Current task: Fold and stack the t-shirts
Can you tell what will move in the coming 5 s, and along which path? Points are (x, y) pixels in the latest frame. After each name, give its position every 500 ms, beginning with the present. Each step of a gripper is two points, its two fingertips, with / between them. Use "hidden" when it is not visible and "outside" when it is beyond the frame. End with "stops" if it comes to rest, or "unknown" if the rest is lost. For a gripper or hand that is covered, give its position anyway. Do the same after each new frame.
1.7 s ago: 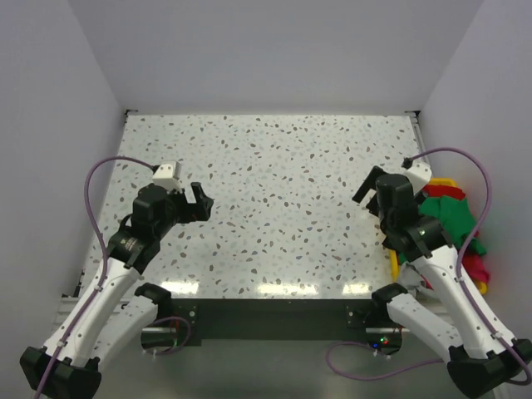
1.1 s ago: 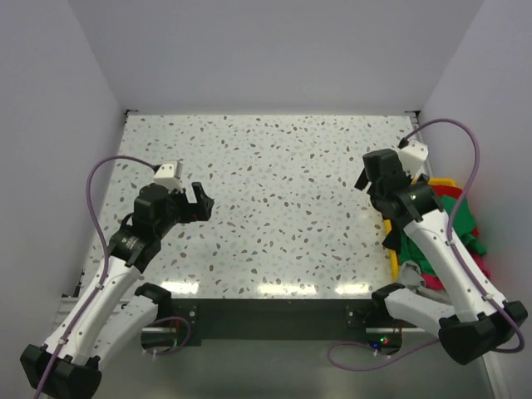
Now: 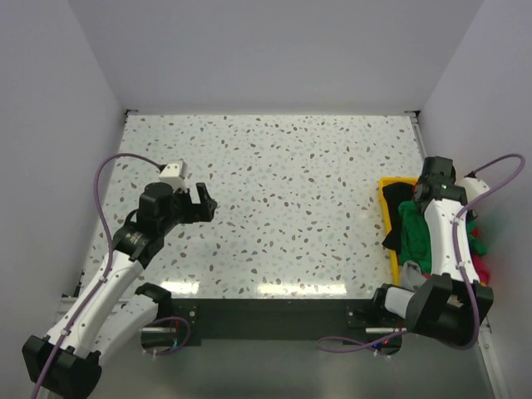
green t-shirt: (438, 234) (407, 201) (376, 169) (345, 136) (320, 166) (298, 195) (298, 195) (298, 195) (298, 195) (298, 195) (294, 197)
robot's left gripper: (188, 202)/(216, 203) (188, 202)/(216, 203) (188, 202)/(216, 203) (183, 202)/(211, 202) (183, 205)/(211, 202) (208, 218)/(231, 213) (233, 211)/(254, 208) (244, 194)/(256, 192) (244, 194)/(255, 192) (247, 188)/(247, 188) (229, 172)/(229, 172)
robot's right gripper: (432, 213)/(448, 233) (441, 207)/(441, 207) (453, 138)/(453, 138) (356, 71)/(356, 71) (328, 104)/(328, 104) (336, 167)/(346, 173) (343, 169)/(358, 177) (342, 171)/(357, 178) (342, 173)/(357, 180) (343, 174)/(358, 181) (331, 174)/(348, 180)

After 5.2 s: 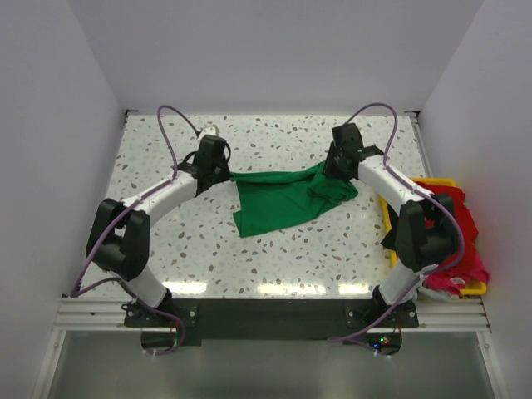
green t-shirt: (291, 199) (268, 138) (254, 134) (256, 167) (254, 174) (251, 175) (251, 174) (249, 172) (256, 190) (259, 199) (259, 199)
robot's left gripper: (226, 173)/(226, 173) (194, 106)/(194, 106) (164, 107)/(164, 107) (185, 219)/(185, 219) (172, 211)/(172, 211) (171, 213)/(171, 213) (171, 211)/(171, 211) (160, 201)/(160, 201) (152, 202)/(152, 202) (157, 204)/(157, 204) (158, 205)/(158, 205)
robot's right gripper: (327, 173)/(335, 176) (343, 115)/(343, 115) (346, 136)/(361, 142) (332, 204)/(349, 212) (287, 163)/(304, 165) (279, 179)/(290, 177) (293, 171)/(293, 171) (329, 154)/(329, 154) (341, 249)/(341, 249) (332, 258)/(341, 261) (342, 248)/(351, 252)

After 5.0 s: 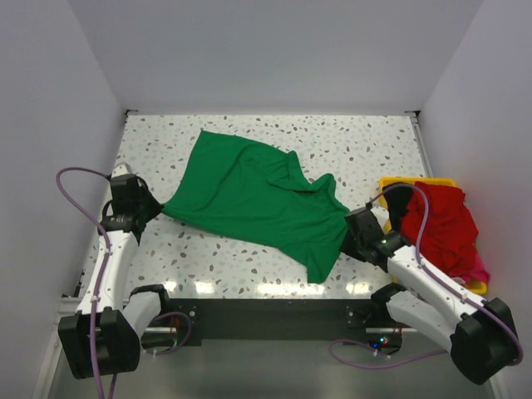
green t-shirt: (259, 199) (259, 199) (258, 198) (248, 183) (250, 163) (253, 191) (249, 133) (257, 117) (256, 156) (256, 167) (256, 167)
robot's left gripper: (158, 205)/(158, 205) (159, 205)/(159, 205) (159, 206)/(159, 206) (153, 190)/(153, 190) (93, 125)/(93, 125) (90, 94)/(90, 94) (120, 46)/(120, 46) (125, 108)/(125, 108) (164, 196)/(164, 196) (161, 202)/(161, 202) (162, 207)/(162, 207)
robot's right gripper: (342, 247)/(351, 251) (337, 237)/(344, 240) (335, 238)/(343, 242) (336, 207)/(336, 207) (405, 132)/(405, 132) (402, 116)/(402, 116) (353, 60)/(353, 60) (361, 103)/(361, 103) (331, 187)/(347, 195) (332, 219)/(348, 227) (316, 236)/(327, 241)

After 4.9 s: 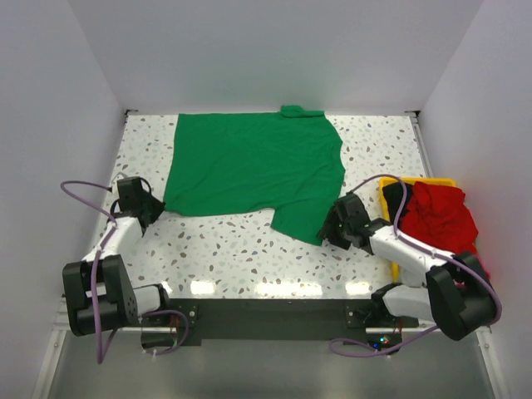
green t-shirt: (256, 167) (256, 167) (257, 172) (254, 185) (254, 188) (254, 183) (254, 177) stops
robot's left gripper: (162, 207)/(162, 207) (161, 207)/(162, 207) (161, 221)/(161, 221) (146, 229)/(146, 229) (150, 229)/(150, 229) (159, 204)/(160, 204) (159, 192)/(159, 192) (158, 190)/(158, 189) (155, 186)/(156, 186) (154, 183)/(155, 182) (158, 182)/(161, 179)
robot's right gripper: (318, 235)/(329, 241) (318, 241)/(320, 242) (329, 241)/(329, 241) (339, 253)/(339, 253) (337, 243)/(337, 243) (318, 198)/(318, 198) (323, 184)/(323, 184) (326, 176)/(326, 176) (332, 178)/(332, 178) (337, 182)/(337, 182) (334, 183)/(334, 183)

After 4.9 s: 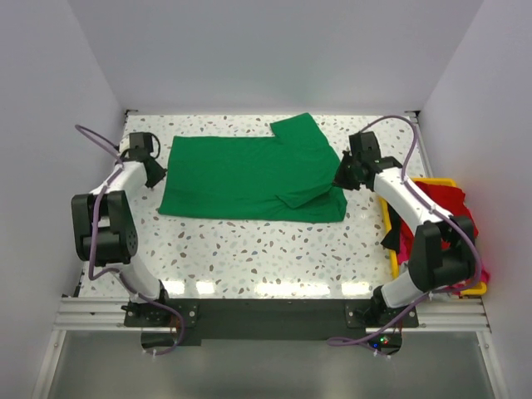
robot's left gripper: (157, 181)/(160, 179) (165, 185)/(169, 181) (168, 189)/(171, 187) (169, 187)/(169, 187) (166, 181)/(166, 181) (165, 180)/(165, 180) (166, 181)/(166, 181) (158, 184)/(170, 175) (171, 194)/(181, 185) (175, 203)/(184, 195) (175, 204)/(184, 196)
robot's right gripper: (335, 183)/(335, 183) (332, 183)/(332, 183) (330, 182)/(330, 182) (331, 182)/(331, 182) (331, 180)/(331, 180) (336, 174)/(336, 174) (331, 169)/(331, 169) (320, 165)/(333, 170) (298, 193)/(311, 197) (294, 191)/(304, 197) (289, 195)/(299, 200)

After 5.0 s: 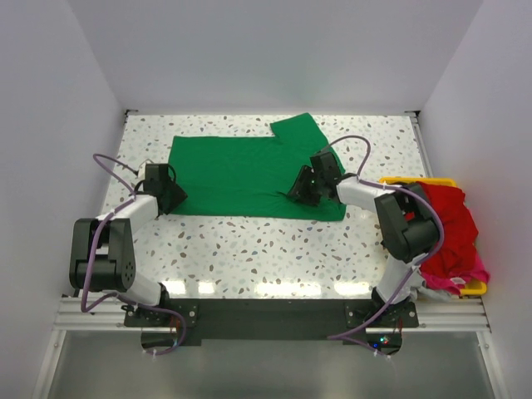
green t-shirt: (254, 173) (254, 173) (254, 173) (254, 173) (254, 173) (254, 173) (254, 173) (254, 173) (253, 175) (252, 184) (251, 197)
robot's left gripper: (175, 204)/(184, 196) (174, 203)/(183, 195) (169, 201)/(179, 193) (159, 216)/(166, 208) (162, 213)/(169, 204) (160, 215)/(166, 207) (162, 211)/(164, 209) (163, 210)/(163, 210) (162, 213)/(162, 212) (154, 225)/(155, 224) (148, 236)/(148, 235)
robot's right gripper: (288, 195)/(298, 200) (281, 178)/(290, 183) (276, 168)/(287, 172) (310, 184)/(321, 189) (318, 207)/(330, 212) (323, 211)/(335, 216) (328, 217)/(339, 222) (329, 215)/(340, 220) (335, 218)/(335, 218) (334, 227)/(334, 227) (337, 241)/(337, 241)

